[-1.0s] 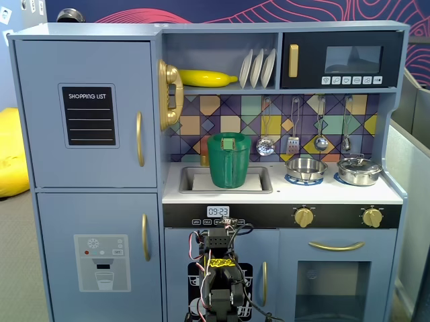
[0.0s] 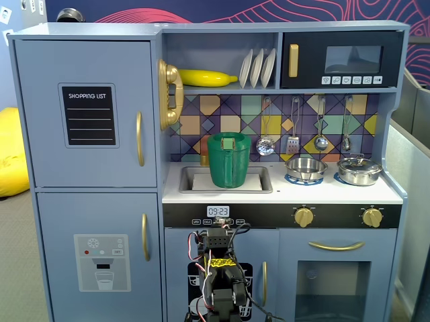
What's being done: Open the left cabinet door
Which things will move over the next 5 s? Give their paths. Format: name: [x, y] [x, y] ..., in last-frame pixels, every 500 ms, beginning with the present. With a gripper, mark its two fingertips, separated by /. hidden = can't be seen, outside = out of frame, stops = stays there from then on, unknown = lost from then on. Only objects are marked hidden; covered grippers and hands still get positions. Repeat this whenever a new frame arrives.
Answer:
blue cabinet door with shopping list: [89, 115] [89, 115] [89, 115] [89, 115] [88, 116] [86, 118] [85, 119] [76, 123] [65, 128] [63, 129] [62, 129]
gripper: [223, 288]/[223, 288] [189, 215]/[180, 216] [153, 147]/[136, 151] [147, 142]/[130, 146] [128, 143]/[112, 148] [131, 138]/[118, 143] [165, 136]/[155, 138] [148, 142]/[131, 146] [122, 158]/[104, 167] [185, 176]/[178, 177] [228, 248]/[228, 247]

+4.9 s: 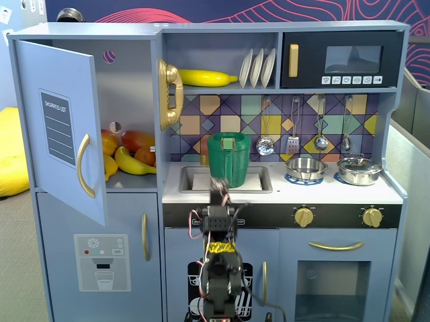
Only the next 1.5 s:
gripper: [225, 233]/[225, 233] [231, 279]/[231, 279] [230, 289]/[230, 289] [230, 289]/[230, 289]

